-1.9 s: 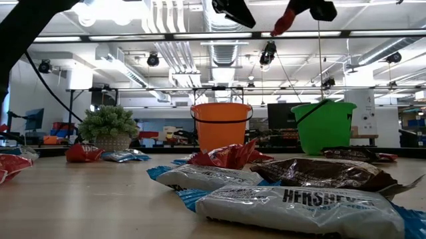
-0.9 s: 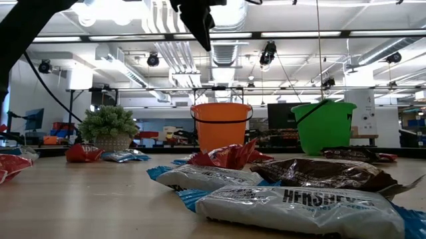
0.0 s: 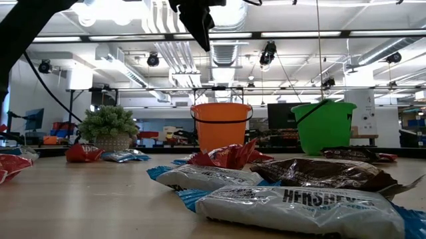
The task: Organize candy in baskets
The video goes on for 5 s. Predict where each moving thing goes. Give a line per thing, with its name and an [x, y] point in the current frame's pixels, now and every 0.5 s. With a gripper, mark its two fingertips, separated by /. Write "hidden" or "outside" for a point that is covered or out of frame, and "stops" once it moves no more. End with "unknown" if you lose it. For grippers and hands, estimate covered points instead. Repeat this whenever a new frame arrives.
robot's left gripper: [206, 49]/[204, 46] [203, 50]/[200, 47] [202, 52]/[200, 50] [193, 52]/[192, 53] [185, 33]/[185, 32] [176, 23]/[178, 21] [176, 22]/[178, 20] [173, 17]/[174, 15] outside outside outside
robot's right gripper: outside outside outside outside/[348, 5] [328, 9]/[332, 14] [324, 13]/[325, 15] [325, 20]/[326, 22] [324, 33]/[324, 35] [301, 30]/[305, 38] [296, 46]/[305, 54] [289, 53]/[302, 66]

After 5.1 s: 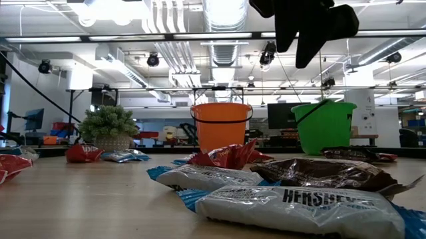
brown candy bar: [329, 176] [329, 176] [329, 176] [329, 176] [331, 176] [329, 147] [323, 99] [312, 60] [309, 49] [316, 56] [317, 68]
robot's left gripper: outside outside outside outside outside outside outside outside [151, 11]/[153, 14] [144, 32]/[147, 37] [152, 45]/[156, 49]
robot's right gripper: [284, 51]/[300, 65] [284, 70]/[308, 87] [280, 109]/[311, 126] [289, 143]/[321, 156] [288, 158]/[320, 171] [316, 184]/[322, 186] [319, 108]/[320, 109] [306, 63]/[307, 63] [303, 48]/[303, 48] [315, 57]/[315, 57] [315, 71]/[315, 71]

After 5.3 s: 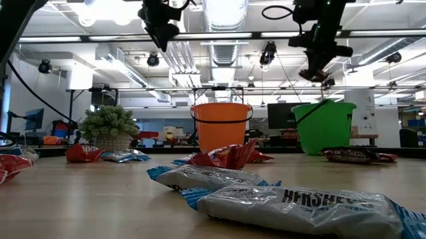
robot's left gripper: [160, 46]/[164, 50] [166, 47]/[170, 50] [168, 48]/[173, 50] [162, 50]/[166, 53] [154, 53]/[160, 56] [158, 57]/[162, 57] [151, 46]/[155, 46] [149, 40]/[152, 39] [148, 39]/[151, 38] [147, 52]/[156, 48] [133, 72]/[147, 71]
robot's right gripper: [312, 77]/[313, 77] [314, 78]/[317, 78] [316, 79]/[322, 79] [304, 75]/[309, 76] [289, 68]/[294, 71] [267, 50]/[270, 55] [248, 30]/[250, 36] [219, 41]/[221, 47] [208, 18]/[211, 28] [229, 4]/[230, 14] [244, 18]/[246, 26]

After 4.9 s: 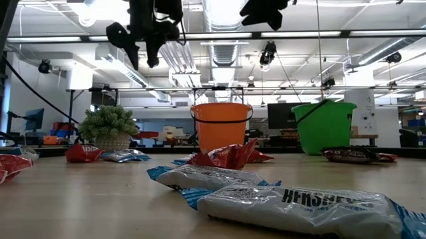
robot's left gripper: [137, 69]/[149, 67] [132, 82]/[146, 81] [125, 88]/[127, 85] [131, 112]/[130, 110] [130, 127]/[125, 126] [142, 129]/[140, 128] [140, 140]/[136, 140] [136, 146]/[132, 147] [145, 131]/[145, 131] [124, 130]/[127, 130] [128, 132]/[132, 132]
robot's right gripper: [242, 16]/[243, 23] [250, 23]/[252, 31] [274, 30]/[276, 39] [274, 29]/[276, 38] [274, 29]/[276, 38] [274, 29]/[276, 38] [274, 29]/[277, 38] [274, 29]/[277, 38] [274, 29]/[278, 38] [274, 29]/[278, 38] [275, 24]/[278, 34]

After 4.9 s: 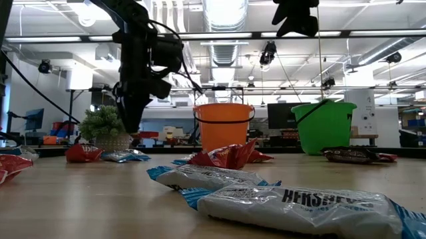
white and blue candy bar: [120, 157] [120, 157] [120, 157] [120, 157] [120, 157] [120, 157] [119, 157] [115, 156] [100, 152] [114, 123] [136, 89]
red KitKat candy: [84, 153] [84, 153] [84, 153] [84, 153] [84, 153] [84, 153] [84, 153] [76, 154] [43, 155] [35, 155] [35, 155]
robot's left gripper: [130, 132]/[134, 132] [117, 138]/[120, 138] [123, 139]/[123, 139] [108, 145]/[101, 143] [116, 146]/[108, 144] [120, 146]/[109, 144] [118, 153]/[105, 153] [121, 159]/[109, 158] [101, 158]/[100, 157] [110, 149]/[110, 149] [139, 95]/[139, 95]
robot's right gripper: [274, 25]/[278, 35] [275, 22]/[278, 33] [275, 22]/[278, 33] [275, 22]/[279, 33] [275, 22]/[279, 33] [274, 22]/[279, 33] [274, 22]/[279, 33] [274, 22]/[278, 33] [273, 22]/[278, 33] [273, 21]/[277, 32] [264, 14]/[267, 25]

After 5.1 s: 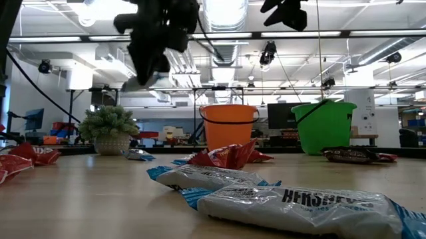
white and blue candy bar: [140, 82] [183, 28] [202, 15] [206, 15] [206, 15] [211, 17] [228, 21] [242, 31] [239, 50] [236, 61] hidden
robot's left gripper: [143, 85]/[143, 85] [189, 25]/[189, 25] [208, 12]/[208, 12] [211, 13]/[211, 13] [210, 13]/[210, 13] [210, 14]/[210, 12] [201, 22]/[201, 15] [193, 32]/[194, 26] [174, 36]/[177, 39] [161, 43]/[164, 47] [161, 43]/[163, 47]
robot's right gripper: [262, 13]/[265, 24] outside/[235, 11] outside/[219, 5] [210, 6]/[213, 18] [211, 9]/[211, 12] [212, 10]/[212, 10] [232, 16]/[232, 16] [250, 17]/[250, 18] [241, 41]/[241, 41] [235, 66]/[236, 66] [231, 72]/[234, 75]

